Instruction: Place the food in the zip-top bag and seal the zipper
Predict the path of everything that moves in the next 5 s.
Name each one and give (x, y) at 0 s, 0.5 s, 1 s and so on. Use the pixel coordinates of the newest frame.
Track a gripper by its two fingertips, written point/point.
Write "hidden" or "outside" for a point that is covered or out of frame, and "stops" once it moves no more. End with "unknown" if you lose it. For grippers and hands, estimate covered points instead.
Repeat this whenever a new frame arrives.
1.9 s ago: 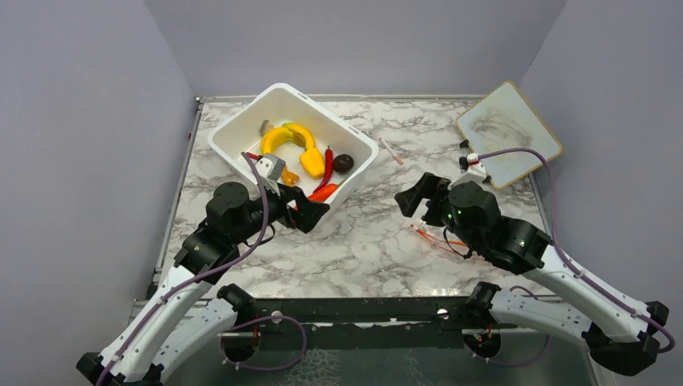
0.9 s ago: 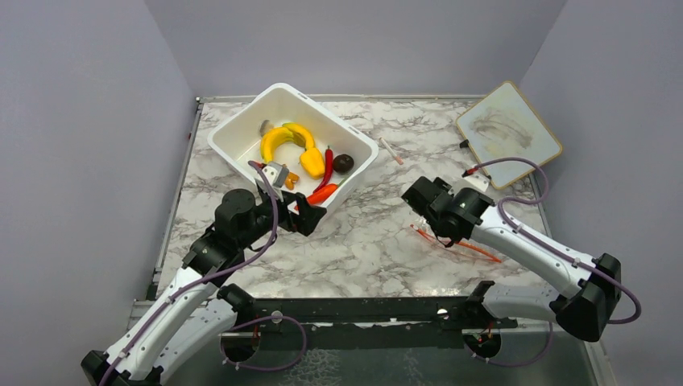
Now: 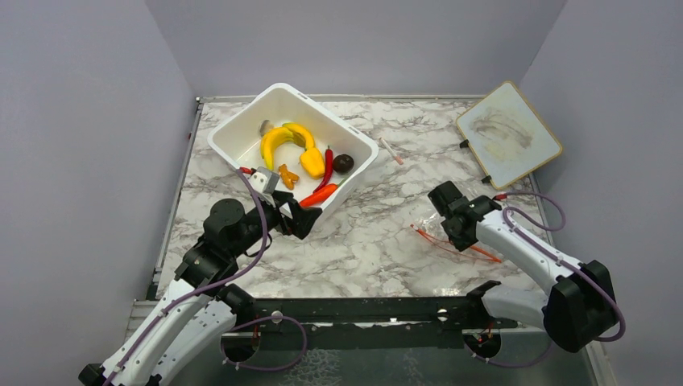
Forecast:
clear zip-top bag with orange zipper: (470, 226) (470, 226) (467, 216) (465, 206) (453, 203) (435, 205) (429, 200) (426, 202) stops
robot's left gripper: (295, 194)/(322, 209) (295, 194)/(322, 209) (296, 195)/(322, 210) (295, 194)/(322, 209) (309, 192)/(333, 210) (341, 192)/(359, 206) (382, 202)/(399, 218) (396, 204)/(413, 217) (406, 209)/(406, 209) stops
robot's right gripper: (454, 230)/(461, 241) (458, 236)/(464, 249) (460, 242)/(462, 246) (466, 225)/(466, 226) (460, 194)/(461, 194) (427, 192)/(428, 193) (408, 191)/(409, 191) (405, 192)/(406, 193) (413, 188)/(422, 196) (431, 194)/(441, 204) (433, 197)/(442, 210)

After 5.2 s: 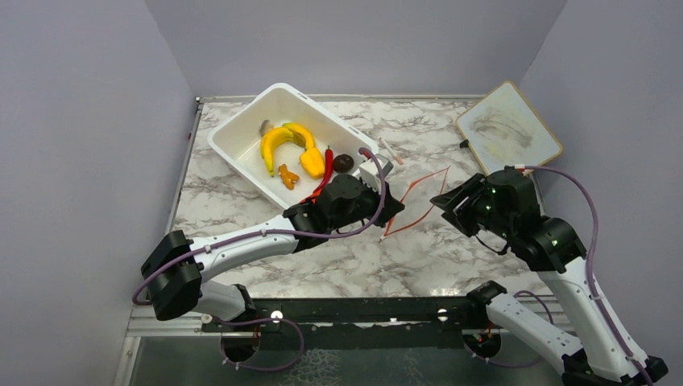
clear zip-top bag with orange zipper: (422, 203) (421, 201) (425, 196) (438, 193) (424, 202) (418, 203) (423, 204) (433, 211) (427, 214) (416, 215) (410, 215)
robot's left gripper: (404, 205)/(404, 205) (404, 205)/(404, 205) (396, 205)/(396, 205) (393, 199)/(409, 209) (402, 196)/(422, 213) (391, 199)/(391, 199) (387, 197)/(394, 200) (365, 175)/(394, 194) (321, 151)/(352, 159) (295, 155)/(324, 155) (298, 154)/(326, 152)
robot's right gripper: (434, 199)/(444, 212) (431, 214)/(435, 219) (453, 205)/(454, 206) (451, 193)/(452, 193) (428, 198)/(429, 198) (437, 196)/(438, 196) (445, 195)/(446, 196) (447, 205)/(448, 205) (447, 196)/(448, 196) (413, 205)/(414, 205) (411, 205)/(412, 205)

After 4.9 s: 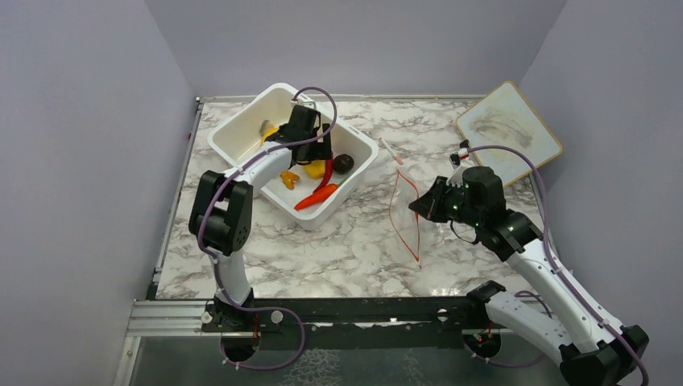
yellow bell pepper: (312, 162) (312, 163) (313, 163) (310, 155) (320, 169) (357, 196) (383, 208) (382, 210) (377, 218) (380, 218) (384, 223)
robot's left gripper: (298, 154)/(326, 153) (297, 156)/(324, 155) (302, 157)/(322, 156) (299, 147)/(320, 145) (305, 153)/(326, 153) (349, 185)/(362, 187) (380, 198)/(392, 202) (376, 195)/(391, 198) (367, 206)/(385, 209) (374, 208)/(390, 208) (372, 212)/(389, 211)
robot's right gripper: (411, 205)/(411, 205) (410, 206)/(411, 206) (409, 209)/(410, 210) (408, 214)/(408, 214) (407, 212)/(408, 212) (401, 210)/(402, 211) (398, 209)/(398, 209) (399, 211)/(400, 211) (395, 207)/(396, 207) stops

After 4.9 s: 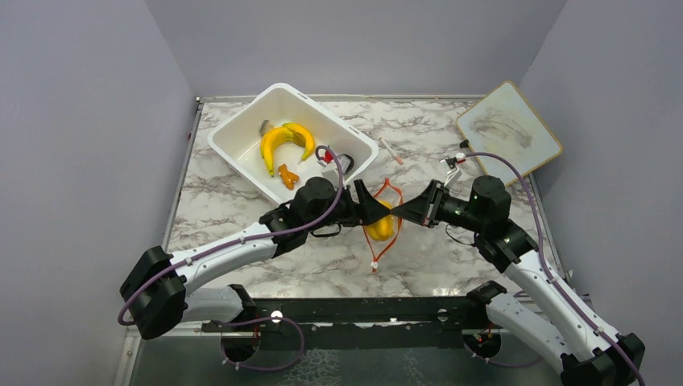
yellow bell pepper: (379, 221) (420, 241) (414, 240) (411, 237) (405, 227) (412, 236) stops
robot's left gripper: (372, 212)/(389, 211) (369, 213)/(390, 214) (350, 200)/(372, 205) (362, 208)/(374, 211) (372, 202)/(372, 202) (376, 207)/(379, 208) (351, 188)/(376, 195) (316, 156)/(338, 158) (298, 145)/(313, 146) (300, 150)/(311, 152) (304, 147)/(314, 148)
robot's right gripper: (392, 211)/(392, 211) (392, 211)/(392, 211) (395, 209)/(395, 209) (398, 209)/(398, 209) (441, 186)/(442, 187) (435, 203)/(436, 204) (424, 206)/(425, 206) (419, 201)/(420, 201) stops

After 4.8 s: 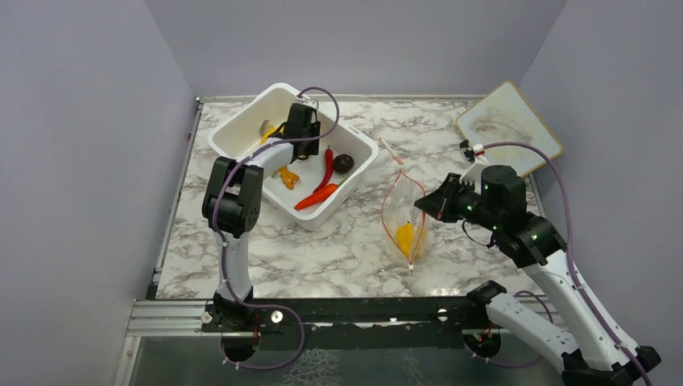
small yellow banana: hidden hidden hidden hidden (308, 133) (313, 133) (333, 150) (357, 171) (373, 192) (380, 204) (382, 210)
robot's left gripper: (303, 146)/(314, 147) (304, 152)/(315, 153) (309, 153)/(315, 154) (311, 145)/(317, 145) (311, 149)/(317, 149) (319, 147)/(324, 147) (338, 171)/(342, 171) (359, 187)/(360, 187) (373, 207)/(373, 206) (380, 212)/(381, 210) (382, 219)/(384, 217)
robot's right gripper: (416, 202)/(417, 202) (417, 202)/(418, 202) (416, 202)/(417, 202) (417, 202)/(418, 202) (415, 206)/(416, 206) (411, 205)/(412, 206) (406, 207)/(407, 207) (399, 198)/(400, 198) stops

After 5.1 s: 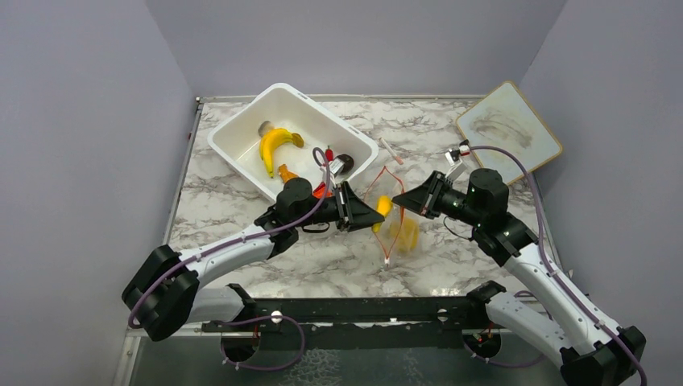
clear zip-top bag with orange zipper: (395, 218) (395, 218) (395, 219) (396, 219) (397, 220) (401, 218) (403, 216) (404, 209) (411, 212) stops
yellow bell pepper: (404, 235) (406, 235) (407, 235) (408, 235) (409, 235) (412, 234) (414, 235) (406, 220) (423, 236) (410, 220) (412, 220)
small yellow banana: (382, 211) (386, 211) (389, 214) (392, 222) (395, 229) (397, 228) (398, 227) (395, 213) (405, 225) (399, 212) (401, 213)
robot's left gripper: (382, 220)/(385, 218) (388, 217)/(390, 214) (392, 220)/(399, 213) (385, 202)/(398, 200) (348, 187)/(375, 195) (317, 159)/(348, 165) (299, 145)/(314, 145) (289, 137)/(303, 135) (287, 133)/(301, 128) (287, 141)/(301, 136) (289, 141)/(300, 136)
robot's right gripper: (394, 199)/(394, 199) (392, 201)/(392, 201) (392, 201)/(393, 201) (395, 202)/(395, 202) (400, 200)/(400, 200) (403, 198)/(404, 198) (405, 198)/(406, 198) (412, 190)/(413, 190) (416, 192)/(417, 192) stops

